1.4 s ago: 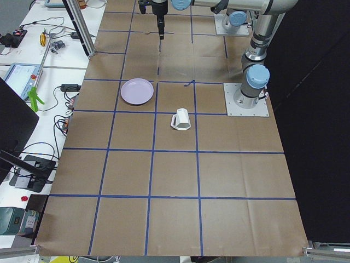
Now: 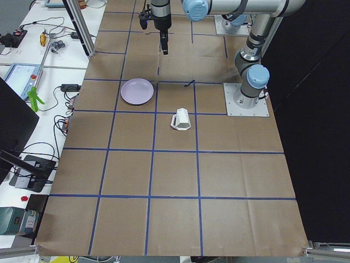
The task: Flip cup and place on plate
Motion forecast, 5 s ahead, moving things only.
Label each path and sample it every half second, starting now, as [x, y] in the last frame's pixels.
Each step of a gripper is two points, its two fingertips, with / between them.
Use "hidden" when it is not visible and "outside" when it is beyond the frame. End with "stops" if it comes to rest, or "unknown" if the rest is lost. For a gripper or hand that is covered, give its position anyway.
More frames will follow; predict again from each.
white faceted cup: [181, 119] [181, 119] [181, 119] [181, 119] [181, 119] [181, 119] [181, 119] [181, 119] [181, 119] [180, 110] [179, 99]
black robot gripper: [166, 55]/[166, 53] [173, 82]/[173, 79] [181, 109]/[181, 105] [177, 124]/[177, 120] [179, 120]/[179, 123] [181, 116]/[180, 123] [183, 115]/[182, 123] [185, 114]/[184, 122] [185, 118]/[184, 122] [183, 110]/[183, 112] [181, 97]/[181, 100]

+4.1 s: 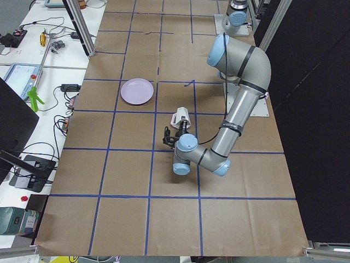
white faceted cup: [181, 118] [180, 107] [178, 97] [165, 83] [152, 70] [141, 61] [141, 70] [141, 79] [141, 85] stops
black robot gripper: [184, 119]/[184, 122] [182, 107]/[182, 109] [181, 94]/[181, 97] [167, 80]/[167, 81] [153, 65]/[153, 65] [141, 55]/[141, 53] [142, 64]/[142, 62] [142, 73]/[142, 71] [142, 78]/[142, 76] [141, 77]/[139, 74] [139, 72]/[136, 67]

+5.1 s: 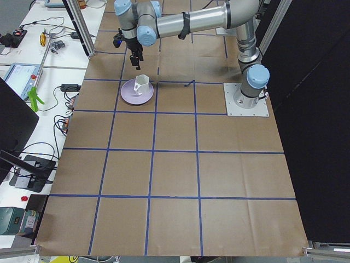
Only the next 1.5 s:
black robot gripper: [138, 70]/[135, 65] [146, 59]/[143, 54] [153, 49]/[150, 43] [159, 41]/[156, 35]

